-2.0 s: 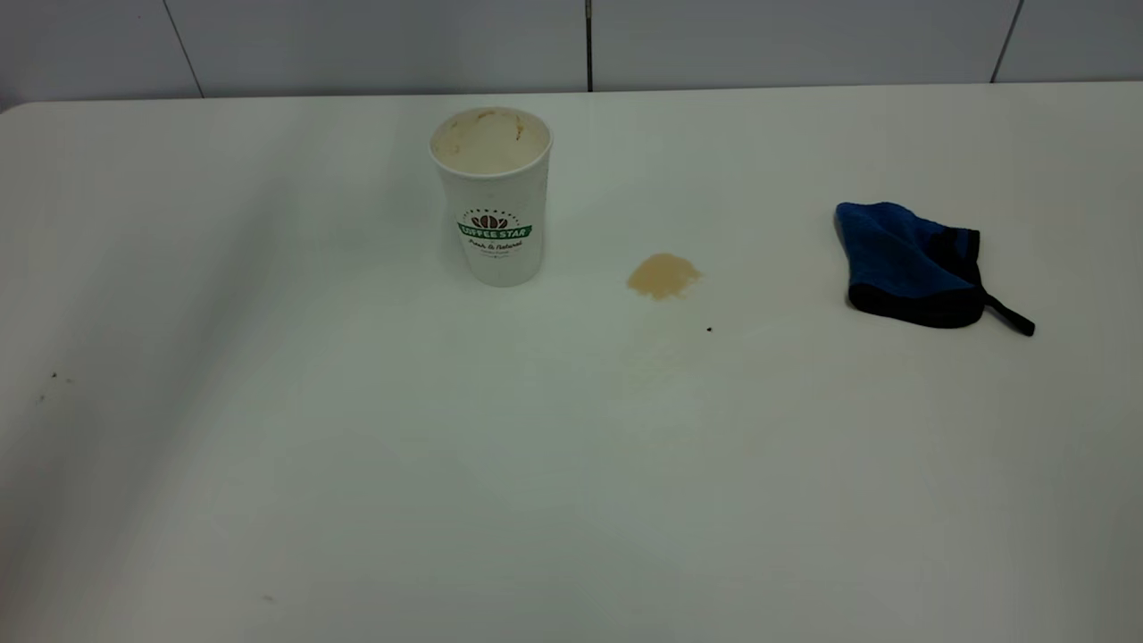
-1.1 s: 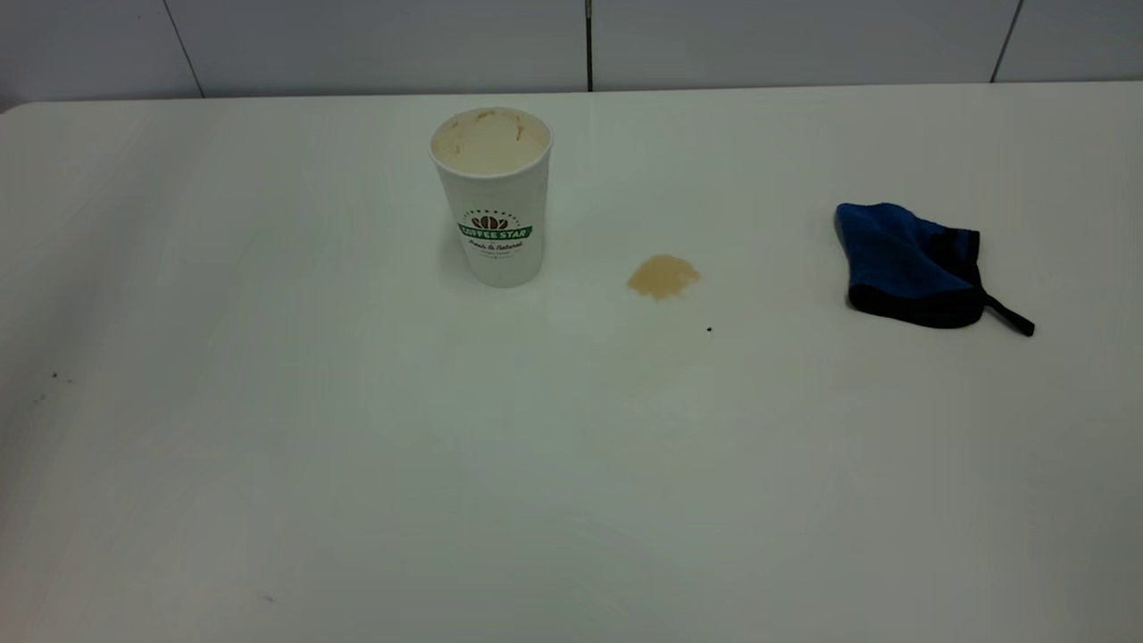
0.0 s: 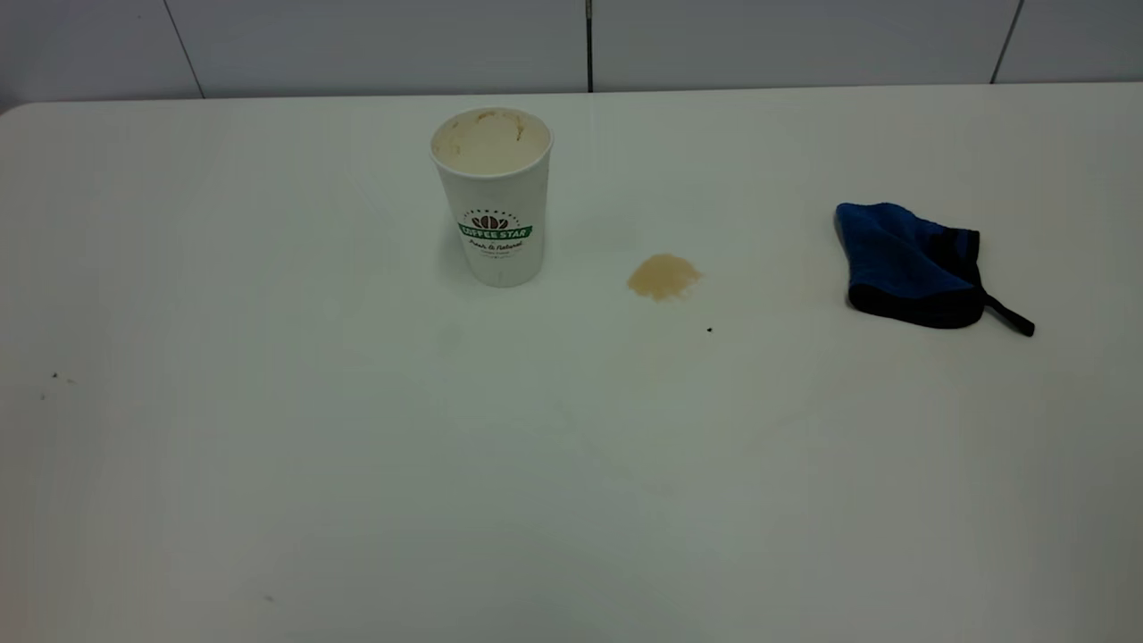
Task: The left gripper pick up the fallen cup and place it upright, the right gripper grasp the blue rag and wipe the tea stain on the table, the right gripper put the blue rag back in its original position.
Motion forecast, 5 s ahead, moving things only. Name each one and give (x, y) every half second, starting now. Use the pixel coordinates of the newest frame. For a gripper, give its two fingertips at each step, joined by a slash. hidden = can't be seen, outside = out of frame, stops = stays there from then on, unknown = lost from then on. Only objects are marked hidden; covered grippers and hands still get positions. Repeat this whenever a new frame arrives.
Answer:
blue rag with black trim: (914, 266) (914, 266) (914, 266) (914, 266) (914, 266) (914, 266) (914, 266) (914, 266) (914, 266) (918, 264) (836, 258)
robot's right gripper: outside outside outside outside outside outside outside (983, 195)/(1055, 170) (885, 225)/(941, 203) (891, 256)/(937, 234) (843, 242)/(851, 238)

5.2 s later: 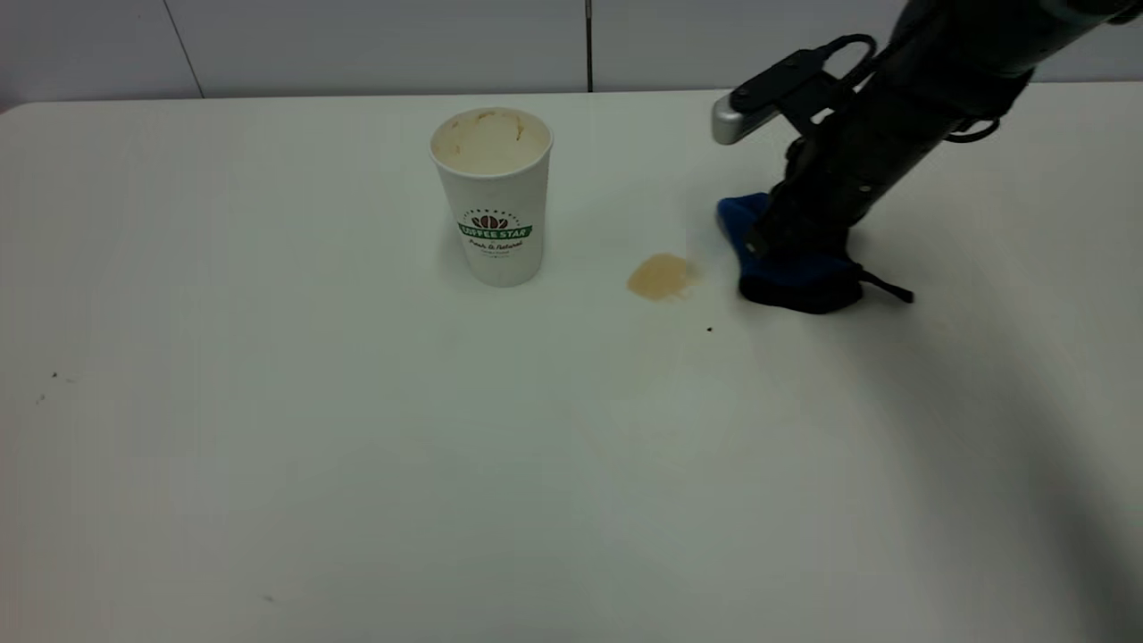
blue rag with black trim: (795, 255) (678, 290) (667, 320) (761, 295) (872, 280) (934, 272) stops
robot's right gripper: (785, 241)/(792, 236) (644, 268)/(650, 263) (635, 336)/(640, 330) (782, 258)/(789, 254) (922, 246)/(931, 243) (905, 217)/(951, 200) (1036, 58)/(1118, 50) outside outside outside outside

